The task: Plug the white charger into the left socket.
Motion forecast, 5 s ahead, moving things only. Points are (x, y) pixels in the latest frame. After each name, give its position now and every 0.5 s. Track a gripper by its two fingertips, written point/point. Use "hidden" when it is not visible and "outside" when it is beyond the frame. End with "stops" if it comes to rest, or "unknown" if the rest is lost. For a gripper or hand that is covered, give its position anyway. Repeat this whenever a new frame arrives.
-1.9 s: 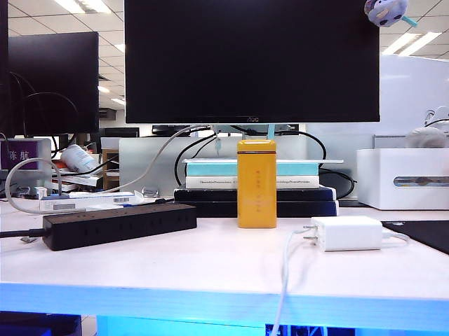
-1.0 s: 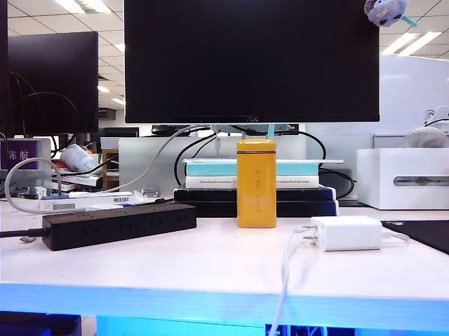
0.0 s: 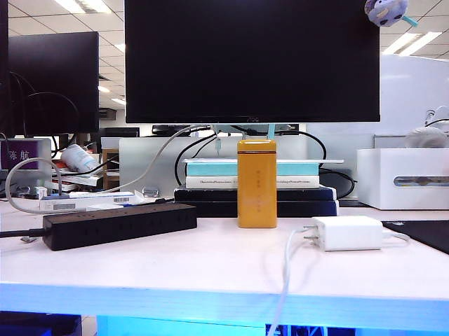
white charger with cable: (347, 233) (347, 233) (347, 233) (347, 233) (347, 233) (347, 233) (359, 239) (360, 240) (358, 238) (357, 238) (363, 240)
robot's right gripper: outside (411, 15)/(413, 15) (369, 107)/(371, 106) (386, 174)/(387, 163) (381, 228)/(371, 203) (358, 243)/(352, 215) (367, 254)/(357, 232) (370, 252)/(348, 224) (371, 250)/(352, 229) (361, 245)/(348, 230) (365, 246)/(357, 234)

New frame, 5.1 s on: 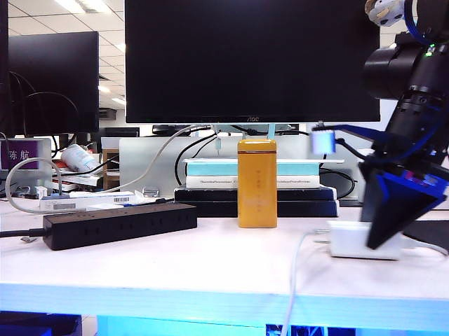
white charger with cable: (364, 240) (354, 186) (345, 131) (406, 147) (410, 145) (332, 121) (251, 34) (243, 24) (245, 22) (233, 28) (223, 9)
robot's right gripper: (375, 249)/(366, 236) (416, 222)/(405, 212) (350, 129)/(349, 129) (414, 144)/(401, 143) outside/(446, 145) (334, 107)/(341, 126) outside/(253, 36) outside/(253, 10) (237, 12)/outside (227, 19)/outside outside

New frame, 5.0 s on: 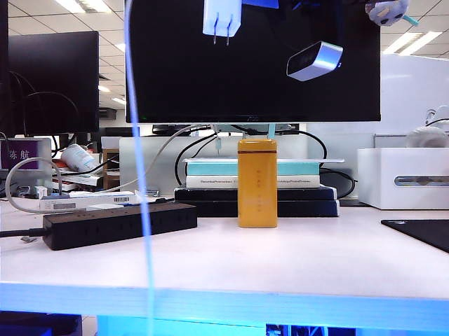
white charger with cable: (223, 8) (220, 3) (216, 2) (210, 2) (210, 2) (211, 3) (213, 3) (212, 3) (211, 6) (211, 8) (208, 11)
robot's right gripper: outside outside outside outside outside outside outside outside outside outside (212, 24)/outside

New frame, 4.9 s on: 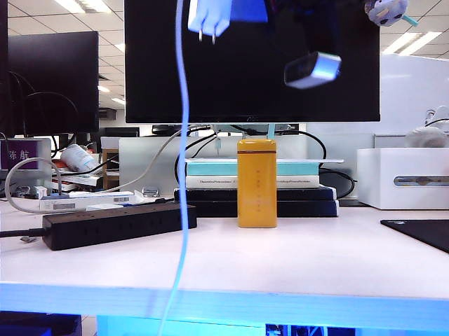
white charger with cable: (210, 10) (201, 13) (169, 56) (174, 119) (167, 142) (171, 153) (164, 157) (169, 164) (171, 172) (172, 176) (172, 178)
robot's left gripper: outside outside (167, 36)/(183, 29) (174, 117)/(192, 113) (158, 140)/(175, 138) (171, 133)/(185, 130) (161, 140)/(173, 138) (167, 152)/(178, 149) (166, 160)/(178, 157) (171, 166)/(183, 163) (172, 169)/(183, 167)
robot's right gripper: (210, 16)/outside (217, 28)/outside (245, 61)/(266, 41) (245, 65)/(271, 58) (248, 69)/(275, 66) (249, 73)/(277, 71) (253, 77)/(285, 76) (257, 82)/(289, 82) stops

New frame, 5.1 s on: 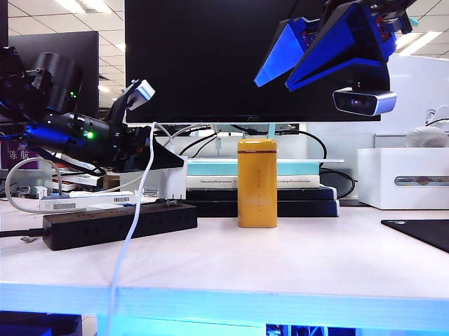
white charger with cable: (173, 178) (173, 179) (178, 179) (195, 191) (230, 223) stops
robot's left gripper: (173, 169)/(184, 167) (173, 171)/(184, 172) (168, 182)/(182, 183) (165, 205)/(179, 205) (161, 179)/(183, 180) (198, 138)/(209, 163) (235, 133)/(236, 179) (218, 114)/(235, 144) (195, 22)/(231, 25) (171, 25)/(210, 8) (166, 16)/outside
robot's right gripper: (257, 83)/(290, 84) (257, 83)/(290, 84) (257, 83)/(290, 84) (257, 83)/(290, 84) (257, 83)/(290, 84) (258, 83)/(291, 85) (258, 84)/(291, 85) (267, 97)/(309, 111) (306, 130)/(356, 146) (250, 83)/(291, 120) (244, 81)/(285, 119)

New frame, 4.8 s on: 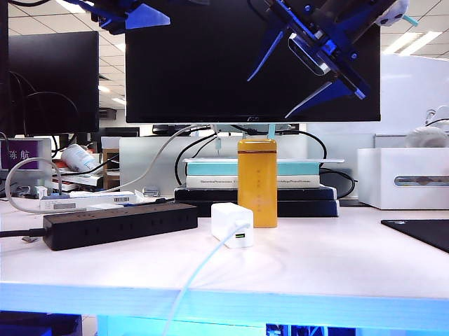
white charger with cable: (232, 225) (232, 225) (232, 225) (232, 225) (230, 225) (231, 213) (238, 144) (231, 88) (219, 67) (213, 58) (212, 58)
robot's left gripper: (167, 14)/outside (166, 21)/outside (161, 7)/outside (161, 6)/outside (161, 6)/outside (161, 7)/outside (150, 0)/outside (169, 26)/(185, 56) (191, 24)/(188, 69) (220, 13)/(206, 67) (219, 25)/(199, 83)
robot's right gripper: (248, 79)/(287, 118) (222, 92)/(267, 126) (204, 185)/(254, 204) (215, 209)/(264, 218) (196, 214)/(244, 218) (217, 224)/(241, 224) (222, 139)/(246, 144) (210, 56)/(233, 77) (205, 52)/(228, 75) (195, 37)/(217, 64) (202, 40)/(226, 70)

